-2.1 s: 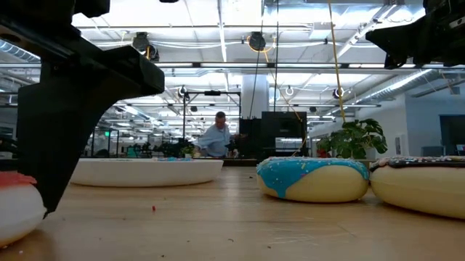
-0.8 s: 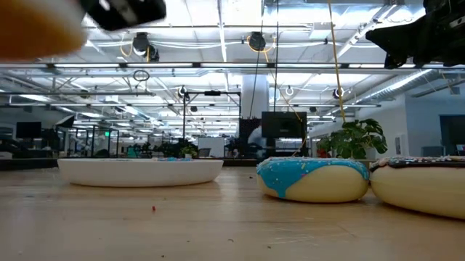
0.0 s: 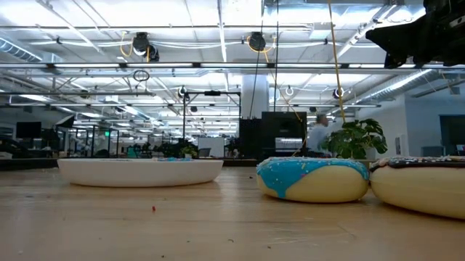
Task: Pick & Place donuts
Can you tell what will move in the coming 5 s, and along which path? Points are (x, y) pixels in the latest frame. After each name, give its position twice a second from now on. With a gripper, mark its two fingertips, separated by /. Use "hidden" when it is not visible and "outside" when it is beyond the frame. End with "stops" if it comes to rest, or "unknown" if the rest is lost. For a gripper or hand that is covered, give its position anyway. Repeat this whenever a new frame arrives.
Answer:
white donut with red icing: hidden (133, 5) (130, 81) (125, 135) (124, 150) (129, 157) (135, 167) stops
robot's left gripper: outside (145, 9)/outside (130, 86)/(124, 83) (134, 147)/(129, 148) (132, 159)/(122, 160) (139, 158)/(120, 161) (133, 137)/(108, 127) (138, 25)/(133, 22) outside (129, 46)/(129, 46) (122, 67)/(122, 67)

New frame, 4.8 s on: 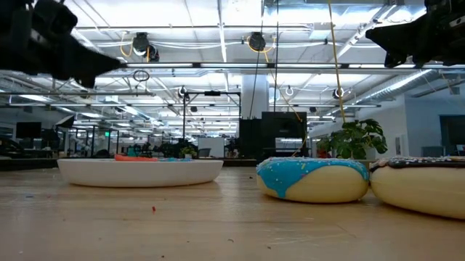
robot's left gripper: (123, 60)/(123, 60) (122, 70)/(121, 70) (122, 71)/(121, 70) (123, 65)/(123, 65) (128, 59)/(126, 58) stops
robot's right gripper: (373, 47)/(373, 47) (369, 42)/(369, 42) outside outside outside outside outside outside outside outside outside

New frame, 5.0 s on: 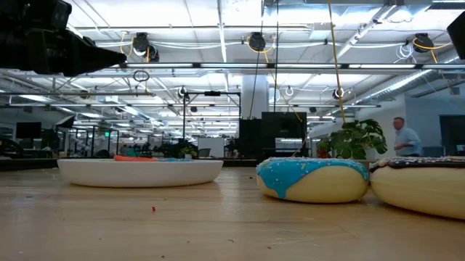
donut with pink icing: hidden hidden hidden hidden hidden hidden hidden (371, 134) (375, 146) (375, 154) (374, 154)
robot's right gripper: outside outside outside outside outside outside (377, 75)/(376, 76) (365, 126)/(365, 126) (370, 158)/(371, 158) stops

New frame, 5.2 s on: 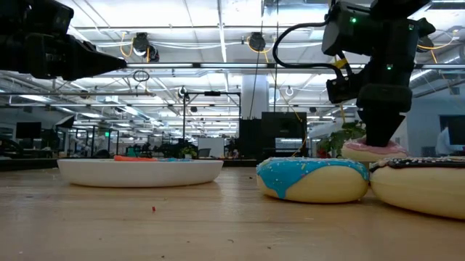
donut with pink icing: (374, 154) (376, 154) (378, 167) stops
robot's right gripper: (369, 161)/(369, 161) (371, 161)/(371, 161) (372, 160)/(369, 160) (362, 106)/(360, 119) (381, 53)/(368, 69) outside outside outside (378, 13)/(378, 13) outside outside

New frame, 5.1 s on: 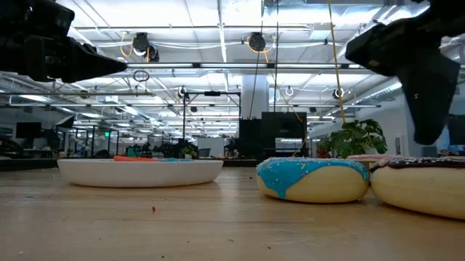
chocolate donut with sprinkles: (439, 187) (436, 154) (433, 121) (431, 90) (441, 85) (450, 95) (444, 85) (443, 86) (451, 119) (453, 145) (454, 158)
robot's right gripper: outside/(458, 128) outside outside outside/(455, 74) outside outside outside (450, 80)/(448, 81) outside outside outside

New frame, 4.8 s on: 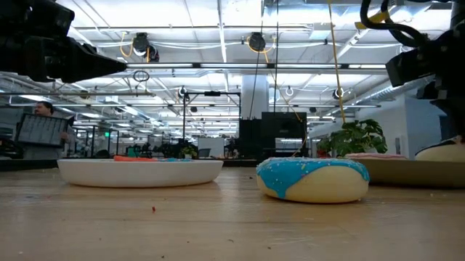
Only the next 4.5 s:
robot's right gripper: outside outside (406, 78)/(394, 88) (355, 23)/(354, 25) (348, 17)/(348, 17) (343, 54)/(343, 54) (344, 59)/(344, 59) (302, 60)/(302, 60) (285, 94)/(282, 95) (302, 105)/(281, 115)

